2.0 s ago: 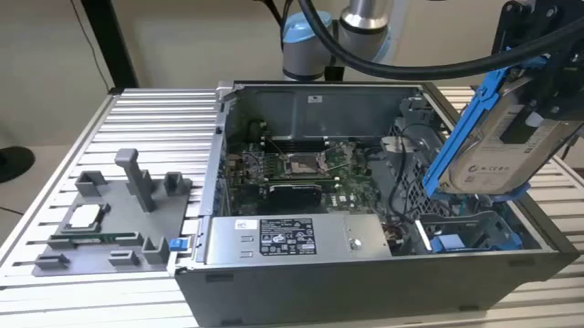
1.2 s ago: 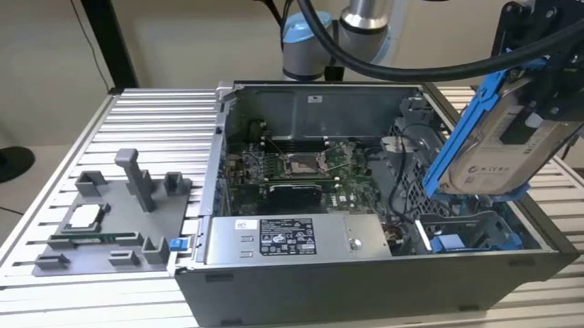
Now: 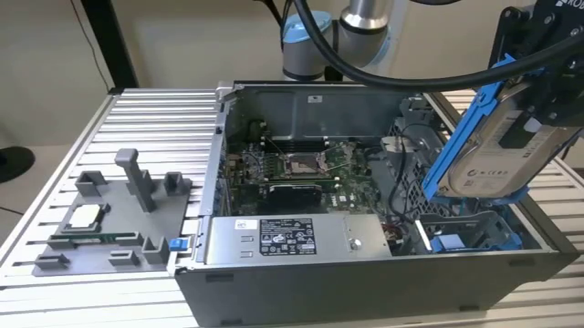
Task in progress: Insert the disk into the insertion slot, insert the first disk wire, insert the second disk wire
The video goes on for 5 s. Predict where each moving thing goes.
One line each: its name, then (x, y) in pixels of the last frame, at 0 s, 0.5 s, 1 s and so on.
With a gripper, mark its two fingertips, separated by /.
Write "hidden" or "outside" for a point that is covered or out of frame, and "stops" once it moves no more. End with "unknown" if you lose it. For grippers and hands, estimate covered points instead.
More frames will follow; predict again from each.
hard disk in blue caddy: (506, 143) (507, 145) (507, 147) (507, 150) (507, 160) (510, 165) (513, 167) (514, 167) (514, 168) (514, 168) (512, 172)
gripper: (502, 136)/(502, 136) (502, 137)/(502, 137) (501, 139)/(501, 139) (502, 146)/(502, 146) (501, 154)/(501, 154) (504, 158)/(504, 158) (509, 159)/(509, 159) (510, 160)/(510, 160) (510, 160)/(510, 160) (510, 160)/(510, 160) (506, 164)/(506, 164)

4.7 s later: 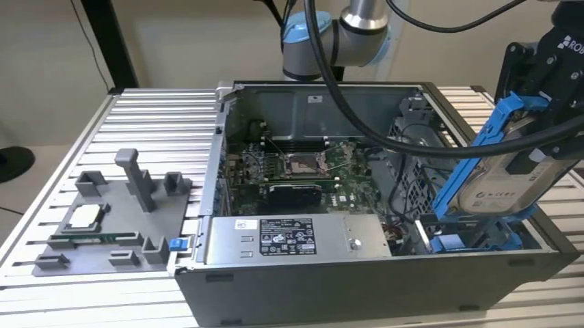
hard disk in blue caddy: (514, 169) (510, 174) (507, 178) (504, 181) (501, 183) (498, 186) (495, 189) (492, 191) (490, 194) (487, 197) (483, 201)
gripper: (509, 161)/(509, 161) (505, 166)/(505, 166) (501, 170)/(501, 170) (496, 171)/(496, 171) (494, 173)/(494, 173) (493, 176)/(493, 176) (490, 180)/(490, 180) (488, 182)/(488, 182) (485, 185)/(485, 185) (482, 189)/(482, 189) (479, 193)/(479, 193)

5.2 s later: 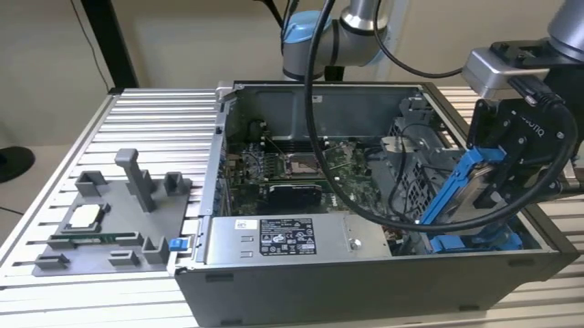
hard disk in blue caddy: (482, 202) (479, 206) (478, 207) (477, 208) (476, 209) (475, 210) (475, 210) (451, 237) (444, 244) stops
gripper: (477, 195)/(477, 195) (474, 199)/(474, 199) (473, 201)/(473, 201) (473, 201)/(473, 201) (472, 202)/(472, 202) (471, 203)/(471, 203) (471, 203)/(471, 203) (460, 171)/(496, 227) (461, 169)/(497, 225) (463, 166)/(500, 222) (464, 163)/(502, 219)

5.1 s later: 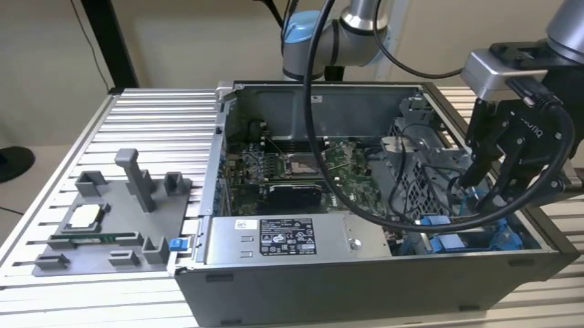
gripper: (464, 163)/(503, 219) (465, 161)/(503, 217) (465, 156)/(503, 212) (470, 146)/(511, 202) (468, 145)/(508, 199) (464, 145)/(502, 198) (462, 144)/(500, 197) stops

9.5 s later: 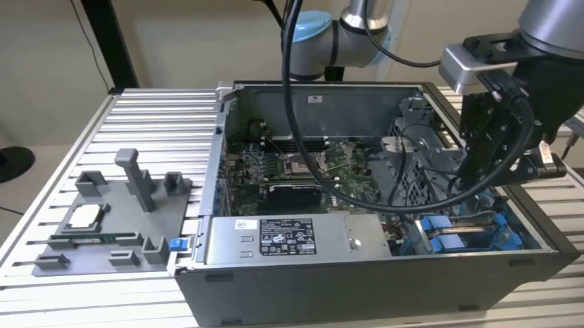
gripper: (458, 149)/(494, 203) (458, 148)/(493, 202) (458, 146)/(492, 201) (459, 147)/(493, 203) (459, 147)/(493, 204) (459, 148)/(493, 204) (470, 180)/(470, 180) stops

